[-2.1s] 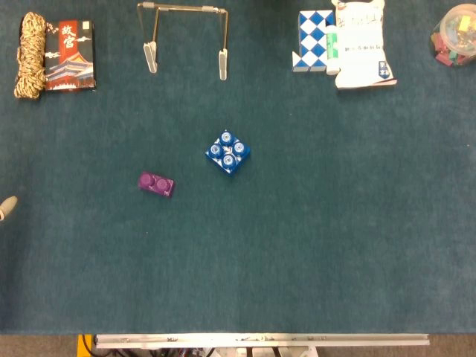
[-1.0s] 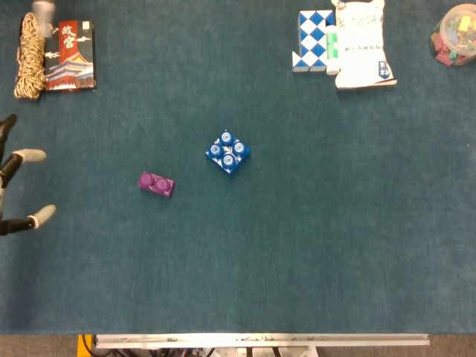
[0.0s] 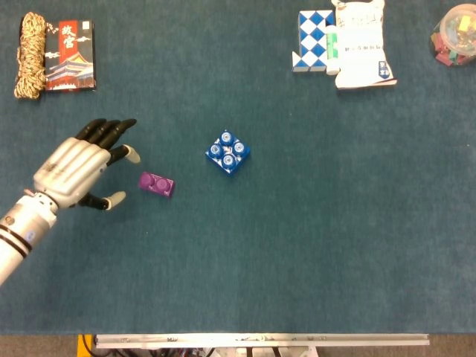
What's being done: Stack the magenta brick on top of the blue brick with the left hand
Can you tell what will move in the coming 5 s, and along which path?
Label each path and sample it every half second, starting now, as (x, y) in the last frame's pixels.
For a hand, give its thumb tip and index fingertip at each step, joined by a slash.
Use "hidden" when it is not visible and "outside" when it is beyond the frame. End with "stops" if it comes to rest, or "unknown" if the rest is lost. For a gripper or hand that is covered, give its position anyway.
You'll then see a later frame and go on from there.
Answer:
magenta brick: (156, 184) (156, 184) (156, 184) (156, 184) (156, 184) (156, 184) (155, 185) (155, 184) (154, 183) (154, 168) (165, 158)
left robot hand: (125, 194)/(138, 161) (136, 194)/(150, 166) (143, 192)/(157, 166) (144, 192)/(155, 171) (148, 193)/(157, 174) (145, 190)/(152, 173) (143, 191)/(148, 175) (145, 191)/(147, 175) (143, 189)/(145, 173) (143, 177)/(144, 159) (154, 167)/(154, 150)

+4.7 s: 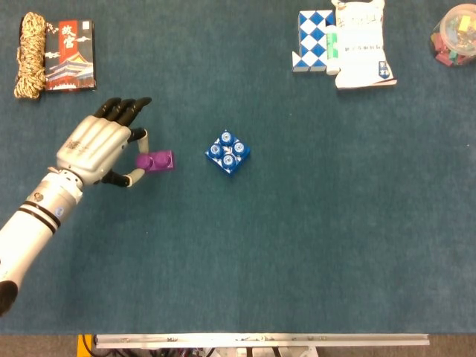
magenta brick: (155, 161) (172, 156) (189, 150) (201, 143) (210, 137) (233, 154) (231, 158) (226, 157) (225, 158) (220, 158) (220, 158)
left robot hand: (144, 170)/(144, 152) (161, 166)/(161, 148) (178, 159)/(178, 142) (191, 152)/(188, 135) (202, 147)/(198, 131) (221, 162)/(223, 145) (217, 163)/(224, 146) (211, 160)/(220, 145) (210, 159)/(220, 145) (205, 158)/(216, 145) (205, 159)/(216, 146)

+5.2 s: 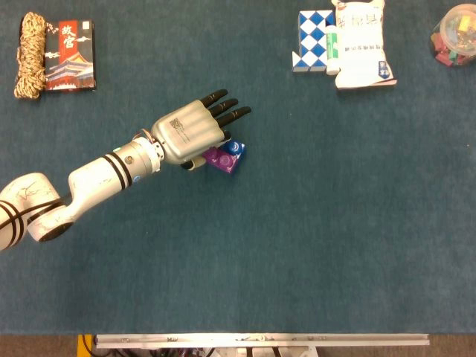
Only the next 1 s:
left robot hand: (205, 159)/(216, 146) (206, 161)/(218, 147) (199, 152)/(234, 124)

